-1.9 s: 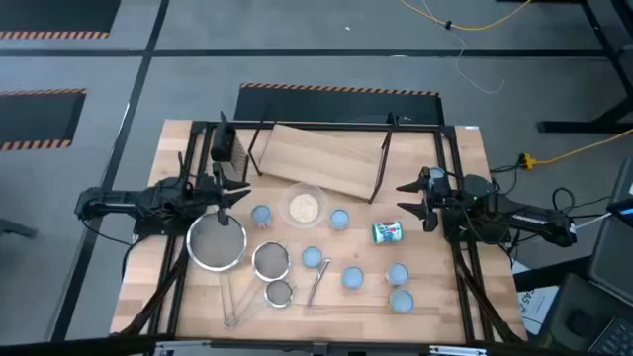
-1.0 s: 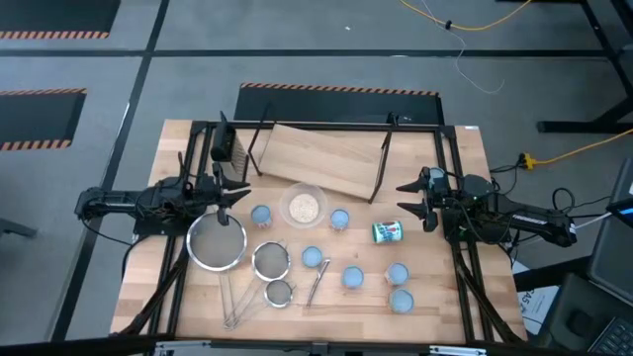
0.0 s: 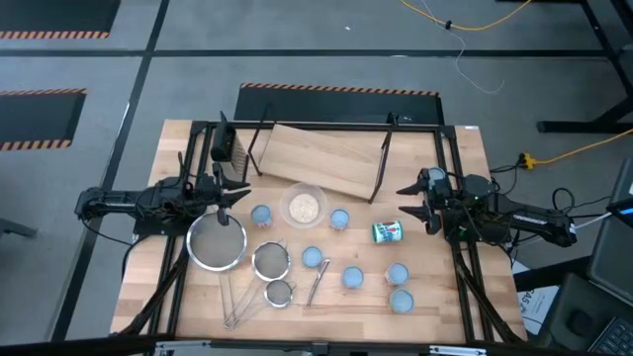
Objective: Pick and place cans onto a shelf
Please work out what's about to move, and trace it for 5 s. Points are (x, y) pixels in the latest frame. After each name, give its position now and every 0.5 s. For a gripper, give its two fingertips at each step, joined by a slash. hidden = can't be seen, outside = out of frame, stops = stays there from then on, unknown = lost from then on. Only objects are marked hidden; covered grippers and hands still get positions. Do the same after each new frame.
robot's right gripper: (399, 208)/(397, 193) (406, 220)/(399, 206) (418, 193)/(413, 179) (419, 179)/(428, 169) (428, 183)/(439, 173) (423, 185)/(433, 176) (424, 185)/(434, 178) (427, 183)/(432, 180) (429, 182)/(429, 181) (426, 175)/(427, 175) (426, 138)/(426, 138)

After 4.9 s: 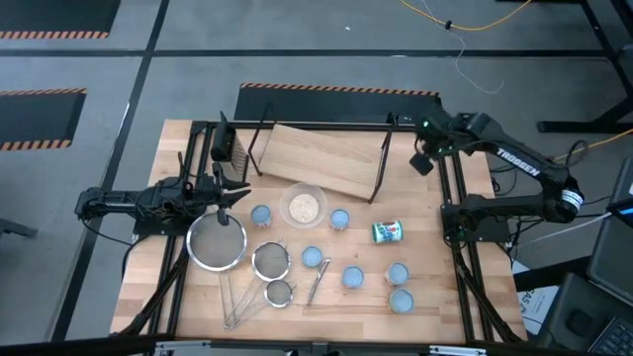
can with blue lid: hidden (402, 105) (367, 119) hidden hidden (364, 149) (364, 149) (364, 149) (364, 149) hidden (364, 149)
robot's right gripper: (427, 148)/(428, 148) (406, 108)/(406, 108) (373, 122)/(373, 122) (366, 139)/(366, 139) (362, 145)/(362, 145) (363, 152)/(363, 151) (363, 153)/(363, 151) (362, 153)/(364, 151) (360, 156)/(365, 148) (362, 152)/(366, 143) (374, 159)/(378, 148)

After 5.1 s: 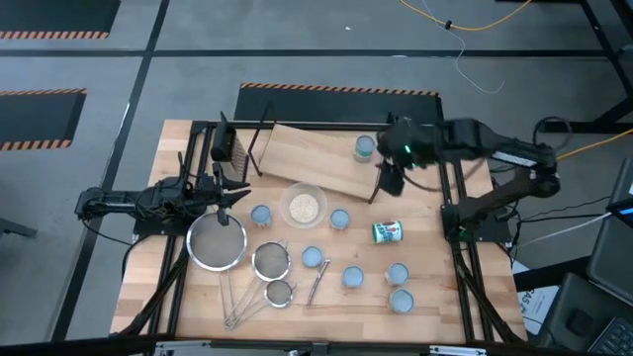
robot's left gripper: (251, 185)/(251, 190) (245, 179)/(245, 184) (254, 174)/(254, 180) (279, 190)/(280, 195) (273, 214)/(275, 218) (270, 220)/(272, 225) (270, 219)/(272, 224) (268, 216)/(271, 221) (257, 214)/(258, 219) stops
robot's right gripper: (377, 168)/(382, 157) (396, 208)/(400, 197) (392, 216)/(396, 207) (390, 219)/(394, 210) (388, 219)/(391, 210) stops

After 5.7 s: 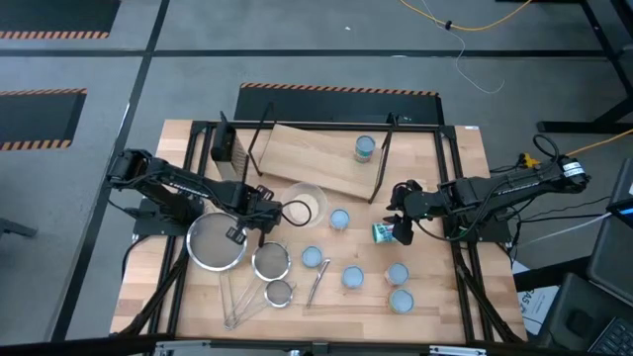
can with blue lid: hidden hidden (288, 190) (291, 154) (294, 127) hidden (283, 132) stops
robot's left gripper: (258, 219)/(258, 220) (269, 218)/(269, 219) (287, 201)/(287, 201) (290, 150)/(290, 151) (296, 128)/(296, 128) (287, 132)/(287, 133) (287, 136)/(288, 136) (290, 135)/(291, 136) (290, 137)/(291, 137) (290, 140)/(290, 141) (291, 139)/(293, 142)

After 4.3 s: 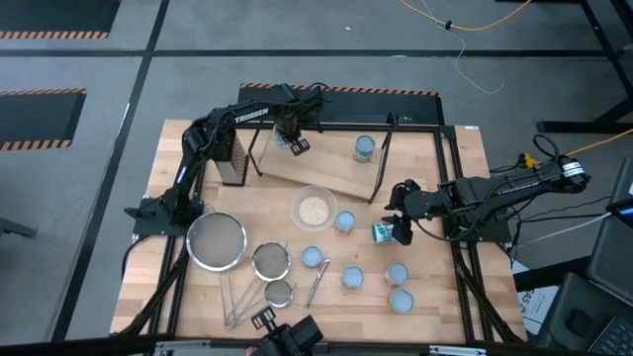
robot's left gripper: (289, 141)/(289, 141) (291, 139)/(292, 140) (290, 138)/(293, 143) (290, 136)/(293, 141) (305, 151)/(307, 157) (330, 187)/(330, 194) (350, 212)/(349, 219) (353, 226)/(352, 232) (350, 229)/(349, 235) (350, 227)/(349, 234) (349, 222)/(348, 228)
robot's right gripper: (382, 219)/(385, 209) (382, 219)/(385, 209) (382, 219)/(385, 209) (382, 219)/(385, 209) (382, 219)/(385, 209) (382, 219)/(385, 209) (385, 227)/(387, 217) (393, 228)/(393, 218) stops

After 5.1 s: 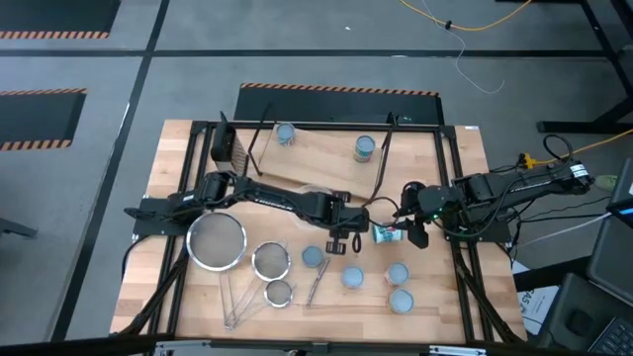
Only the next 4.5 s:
robot's left gripper: (348, 221)/(347, 227) (346, 222)/(345, 228) (346, 225)/(346, 226) (349, 212)/(349, 212) (316, 156)/(316, 156) (295, 149)/(295, 149) (290, 162)/(290, 162) (289, 162)/(289, 162) (288, 154)/(288, 154) (288, 161)/(288, 161)

